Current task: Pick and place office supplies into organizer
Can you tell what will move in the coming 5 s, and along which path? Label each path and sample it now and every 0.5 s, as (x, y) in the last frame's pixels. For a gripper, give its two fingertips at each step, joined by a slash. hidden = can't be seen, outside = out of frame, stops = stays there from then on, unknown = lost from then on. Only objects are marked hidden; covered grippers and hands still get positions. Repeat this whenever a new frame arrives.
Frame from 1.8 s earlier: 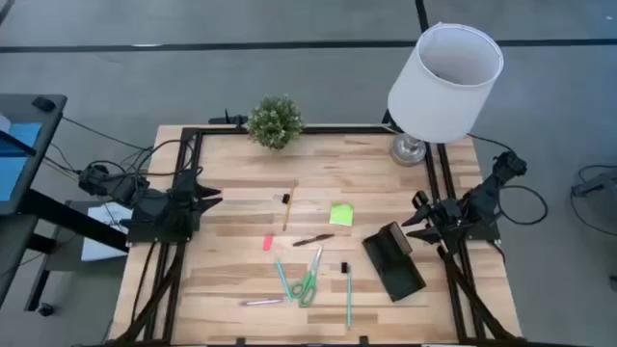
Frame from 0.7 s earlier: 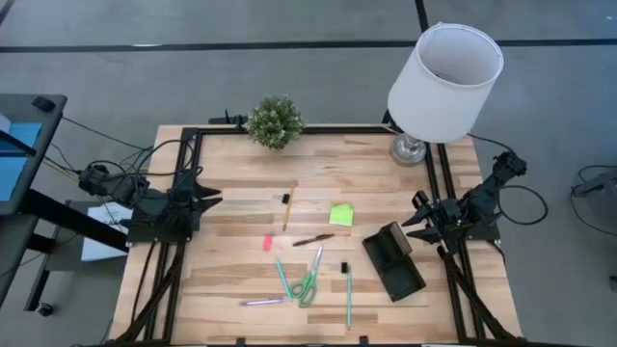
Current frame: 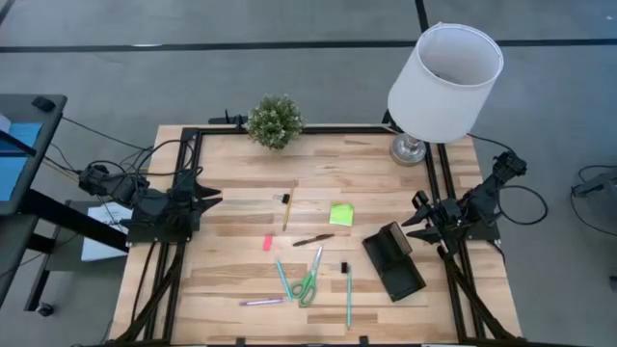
robot's left gripper: (222, 192)/(223, 199) (222, 192)/(223, 199) (222, 192)/(223, 199) (221, 186)/(223, 191) (221, 187)/(223, 193) (218, 177)/(221, 182) (209, 163)/(213, 166) (208, 154)/(210, 160) (217, 157)/(220, 163) (213, 150)/(215, 154) (235, 181)/(236, 184)
robot's right gripper: (405, 234)/(401, 226) (405, 234)/(401, 226) (405, 234)/(401, 226) (405, 234)/(401, 226) (405, 234)/(401, 226) (405, 234)/(401, 226) (405, 234)/(401, 226) (404, 234)/(401, 226) (406, 222)/(403, 214) (426, 181)/(423, 172) (401, 182)/(400, 172)

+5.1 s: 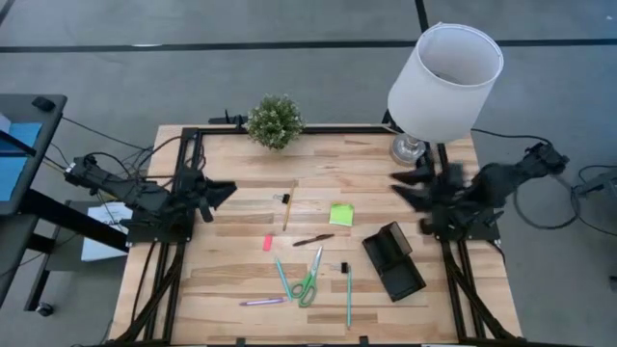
green-handled scissors: (308, 282) (308, 282) (308, 282) (308, 282) (308, 282) (308, 282) (308, 286) (303, 275) (316, 253) (329, 232) (336, 219)
robot's left gripper: (238, 184)/(240, 189) (250, 194)/(252, 198) (266, 224)/(265, 230) (286, 256)/(286, 264) (301, 280)/(301, 288) (295, 284)/(296, 291) (292, 284)/(293, 285) (288, 269)/(288, 270) (312, 248)/(312, 249) (329, 224)/(329, 225) (326, 219)/(326, 219)
robot's right gripper: (387, 185)/(387, 175) (336, 191)/(339, 183) (331, 206)/(333, 198) (329, 193)/(331, 185) (329, 188)/(331, 181) (329, 193)/(332, 185) (330, 194)/(332, 186) (339, 226)/(339, 216) (391, 174)/(390, 165) (373, 203)/(375, 193) (346, 212)/(348, 201)

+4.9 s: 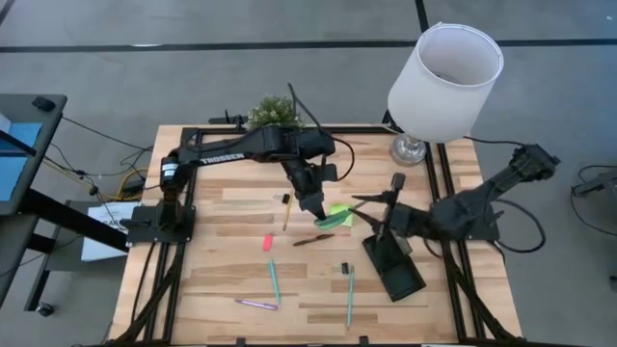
green-handled scissors: (336, 219) (336, 218) (336, 217) (337, 218) (344, 218) (359, 216) (375, 214) (380, 218) (370, 219) (347, 214) (346, 213)
robot's left gripper: (323, 220)/(324, 220) (324, 217)/(324, 217) (325, 218)/(325, 218) (325, 218)/(325, 219) (330, 209)/(330, 213) (339, 187)/(337, 191) (336, 185)/(334, 190) (337, 177)/(337, 183) (335, 178)/(335, 183) (331, 177)/(332, 182) (326, 182)/(326, 189)
robot's right gripper: (349, 208)/(352, 198) (344, 227)/(344, 217) (335, 227)/(335, 217) (329, 223)/(329, 220) (334, 219)/(334, 217) (385, 214)/(386, 213) (383, 204)/(384, 202) (377, 213)/(379, 212) (374, 218)/(378, 214) (374, 223)/(374, 223) (384, 209)/(384, 209)

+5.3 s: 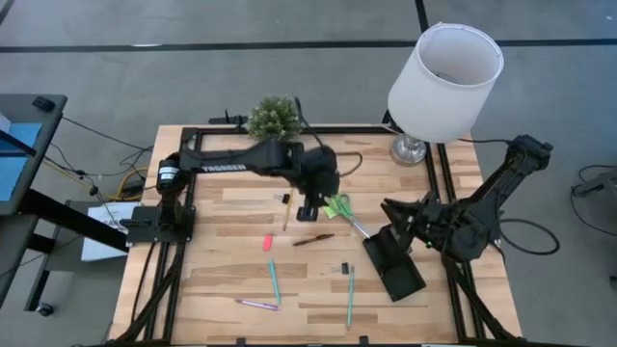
green-handled scissors: (346, 212) (346, 212) (346, 212) (343, 212) (342, 210) (354, 188) (371, 191) (376, 202) stops
green sticky note pad: (335, 206) (335, 206) (335, 206) (332, 205) hidden (325, 200) stops
robot's left gripper: (331, 199)/(329, 207) (337, 211)/(335, 217) (335, 209)/(334, 215) (336, 209)/(334, 215) (331, 210)/(330, 211) (341, 181)/(341, 182) (361, 189)/(360, 189) (371, 206)/(371, 206) (373, 201)/(372, 201) stops
robot's right gripper: (382, 203)/(385, 199) (381, 191)/(385, 187) (380, 186)/(384, 182) (380, 186)/(384, 182) (380, 186)/(384, 182) (386, 187)/(389, 184) (413, 189)/(414, 186) (419, 182)/(417, 178) (416, 184)/(413, 180) (419, 239)/(418, 239) (431, 256)/(431, 256)

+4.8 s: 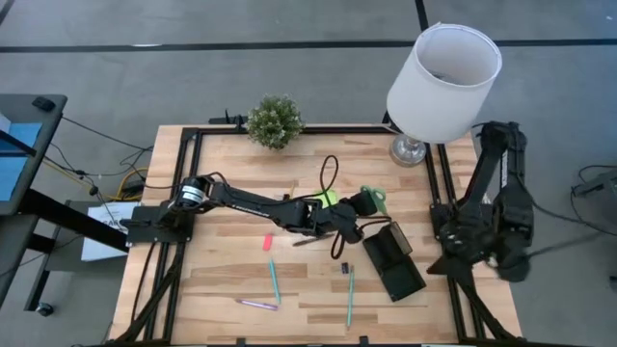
green-handled scissors: (377, 202) (377, 202) (370, 194) (363, 186) (356, 177) (354, 181) (353, 184) (356, 185) stops
black desk organizer: (393, 261) (393, 261) (382, 250) (370, 239) (359, 228) stops
robot's left gripper: (371, 200)/(370, 200) (369, 198)/(369, 198) (368, 201)/(367, 201) (356, 200)/(356, 200) (348, 172)/(348, 172) (352, 177)/(350, 177) (349, 185)/(345, 186) (354, 193)/(350, 194) (325, 226)/(325, 232) (284, 217)/(283, 222) (292, 203)/(292, 209)
robot's right gripper: (428, 272)/(428, 272) (426, 256)/(426, 256) (400, 246)/(400, 246) (380, 229)/(380, 229) (366, 195)/(366, 195) (372, 189)/(372, 189) (387, 200)/(387, 200) (386, 205)/(386, 205) (386, 209)/(386, 209) (387, 214)/(387, 214) (385, 207)/(385, 207)

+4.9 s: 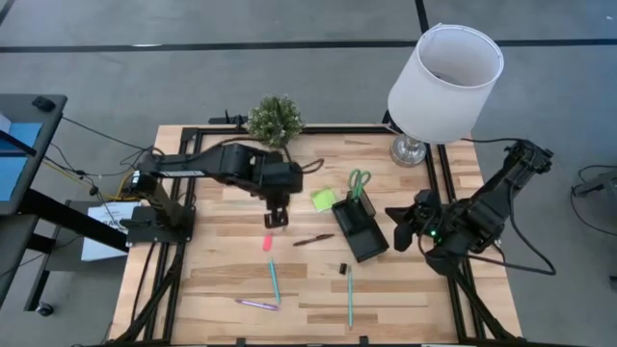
robot's left gripper: (288, 196)/(288, 202) (272, 220)/(272, 225) (296, 233)/(296, 239) (302, 242)/(302, 254) (300, 236)/(302, 248) (303, 237)/(304, 244) (307, 233)/(307, 234) (331, 182)/(331, 183) (350, 177)/(350, 177) (350, 192)/(349, 192) (354, 197)/(352, 197)
robot's right gripper: (385, 209)/(385, 209) (384, 207)/(384, 207) (381, 197)/(381, 197) (375, 193)/(375, 193) (374, 193)/(374, 193) (375, 193)/(375, 193) (375, 193)/(375, 193) (384, 205)/(384, 205) (390, 219)/(390, 219) stops

